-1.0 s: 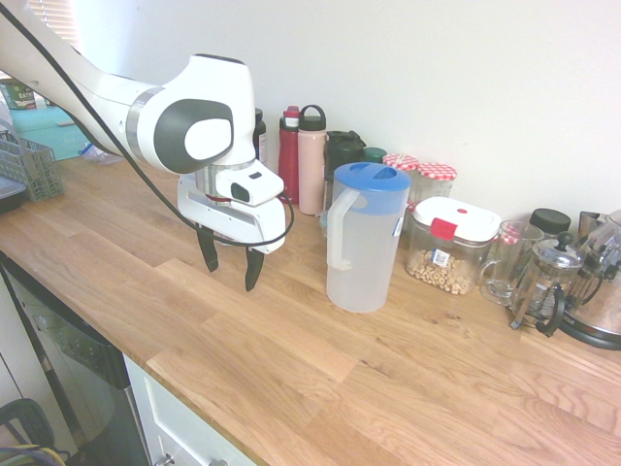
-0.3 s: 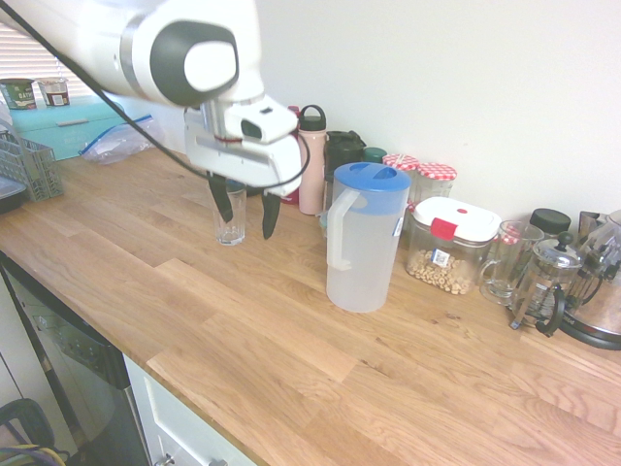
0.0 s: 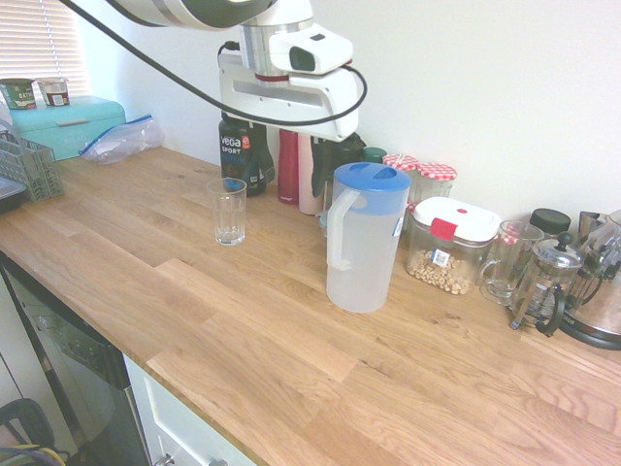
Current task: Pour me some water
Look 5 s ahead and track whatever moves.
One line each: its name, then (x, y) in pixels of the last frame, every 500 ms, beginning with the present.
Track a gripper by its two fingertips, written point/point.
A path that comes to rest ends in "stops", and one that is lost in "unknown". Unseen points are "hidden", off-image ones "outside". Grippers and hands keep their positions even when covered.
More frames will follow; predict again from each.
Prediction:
translucent pitcher with blue lid: (366, 237) (366, 237) (366, 237) (366, 237) (365, 237) (362, 234) (319, 193) (261, 181) (252, 196) (243, 210) (246, 210)
gripper: (312, 192)/(269, 178) (353, 207)/(309, 192) (367, 231)/(325, 215) (363, 234)/(327, 220) (354, 231)/(334, 224) (345, 227)/(341, 226) (312, 180)/(308, 179) (260, 157)/(256, 157) (240, 171)/(235, 172) (245, 174)/(241, 175) (248, 171)/(244, 173)

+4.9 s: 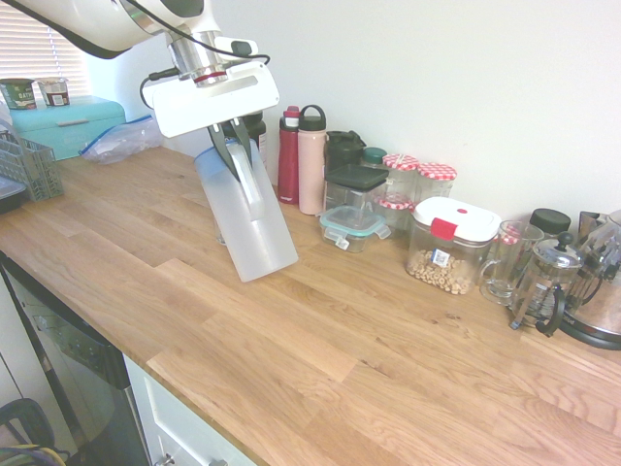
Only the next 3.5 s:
translucent pitcher with blue lid: (245, 210) (249, 210) (255, 212) (285, 201) (316, 191) (341, 191) (355, 211) (370, 231)
gripper: (247, 172)/(243, 174) (250, 171)/(246, 172) (253, 171)/(249, 173) (260, 159)/(256, 161) (307, 147)/(302, 147) (357, 181)/(352, 180) (371, 217)/(367, 215) (361, 227)/(358, 225)

